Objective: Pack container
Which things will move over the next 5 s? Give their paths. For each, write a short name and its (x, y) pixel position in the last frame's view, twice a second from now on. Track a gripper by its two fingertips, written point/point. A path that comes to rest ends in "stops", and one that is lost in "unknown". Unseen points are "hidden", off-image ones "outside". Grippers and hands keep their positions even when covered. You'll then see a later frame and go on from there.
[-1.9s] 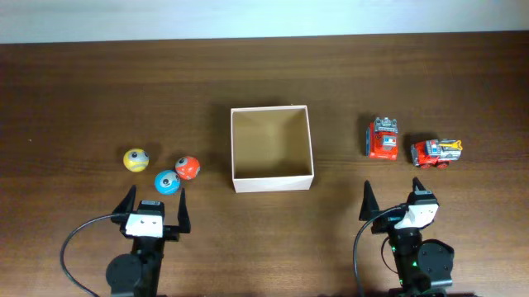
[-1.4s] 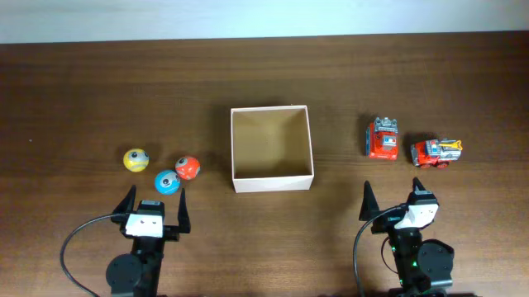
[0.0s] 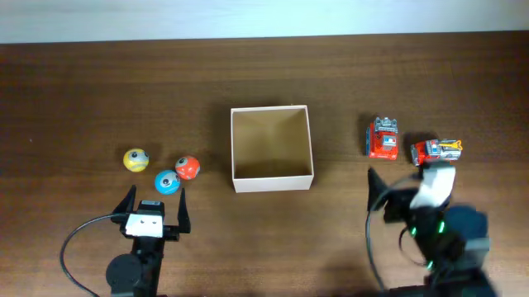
red toy truck with grey back: (382, 139) (382, 139) (382, 139) (382, 139) (382, 139) (381, 137) (382, 132) (382, 120) (356, 92) (302, 94) (266, 111)
robot's right gripper: (372, 168)/(417, 164) (360, 110)/(402, 108) (371, 121)/(410, 125) (363, 134)/(399, 137) (359, 142)/(394, 145) (367, 144)/(391, 146) (367, 143)/(390, 145) (369, 127)/(393, 128) (342, 94)/(360, 97) (278, 103)/(292, 101) (242, 132)/(261, 122)

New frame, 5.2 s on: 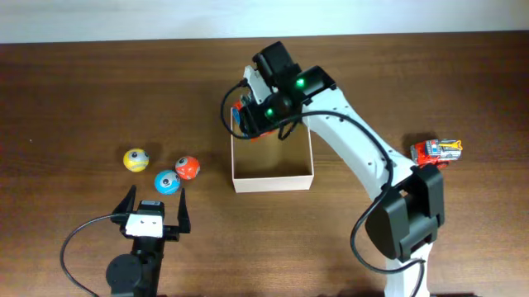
red toy truck with grey back: (252, 118) (253, 122) (247, 130) (248, 128) (249, 138) (250, 141) stops
robot's right gripper: (242, 127)/(265, 118) (241, 130)/(265, 125) (236, 139)/(261, 134) (237, 134)/(262, 132) (235, 133)/(264, 131) (237, 136)/(265, 132) (259, 133)/(280, 129) (263, 138)/(283, 135) (255, 141)/(275, 138) (258, 138)/(280, 135) (269, 128)/(296, 123)

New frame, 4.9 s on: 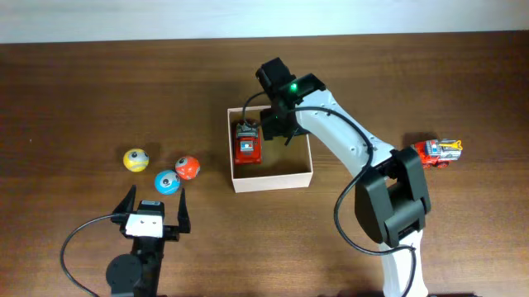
red toy truck with yellow ladder: (436, 153) (436, 153) hidden (436, 153) (436, 153) (436, 153) (431, 150) (424, 145) (417, 140) stops
robot's right gripper: (270, 131)/(296, 127) (260, 97)/(300, 89) (354, 87)/(395, 95) (440, 94)/(470, 125) (443, 129)/(461, 162) (435, 134)/(451, 167) (419, 135)/(441, 163) (398, 125)/(431, 141) (391, 132)/(426, 136) (397, 134)/(421, 134) (401, 136)/(420, 135)

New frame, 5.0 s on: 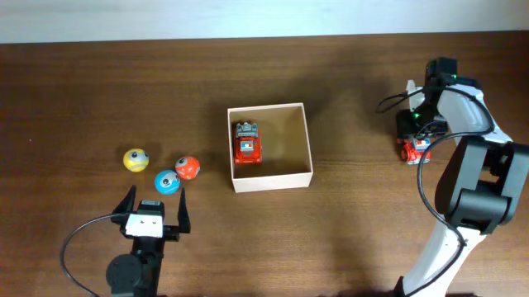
red toy truck with yellow ladder: (414, 142) (417, 142) (416, 141) (416, 141) (414, 142) (405, 141) (405, 141) (406, 142) (407, 144) (407, 144) (403, 141)
robot's right gripper: (400, 136)/(420, 135) (403, 135)/(424, 134) (397, 137)/(426, 135) (399, 140)/(422, 139) (397, 140)/(419, 139) (385, 114)/(405, 115) (399, 124)/(421, 123) (397, 132)/(419, 129) (397, 134)/(414, 132) (396, 138)/(412, 136) (396, 136)/(410, 134)

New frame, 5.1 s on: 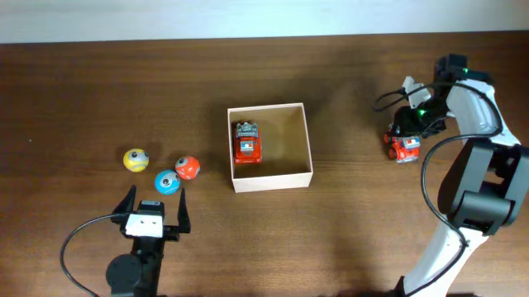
red toy truck with yellow ladder: (403, 140) (369, 123) (320, 116) (281, 122) (278, 132) (277, 140) (281, 139) (284, 139) (287, 139) stops
robot's right gripper: (393, 133)/(406, 132) (367, 103)/(376, 104) (328, 89)/(330, 90) (275, 116)/(279, 115) (269, 130)/(281, 127) (266, 132)/(280, 129) (271, 125)/(285, 123) (270, 123)/(294, 121) (277, 118)/(301, 116) (356, 67)/(383, 72) (389, 74)/(417, 81)

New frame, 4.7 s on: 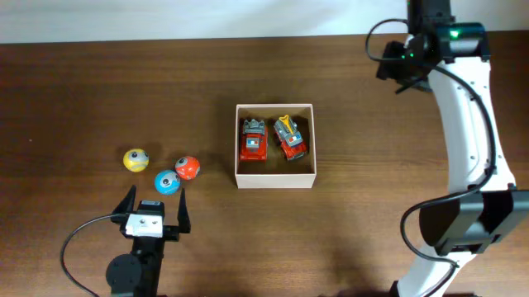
robot's right gripper: (385, 71)/(413, 79) (388, 75)/(416, 83) (331, 100)/(358, 98) (275, 129)/(294, 117) (267, 134)/(275, 127) (264, 129)/(267, 126) (264, 132)/(266, 130) (277, 127)/(279, 125) (281, 124)/(283, 122) (283, 127)/(286, 125) (269, 113)/(286, 99)

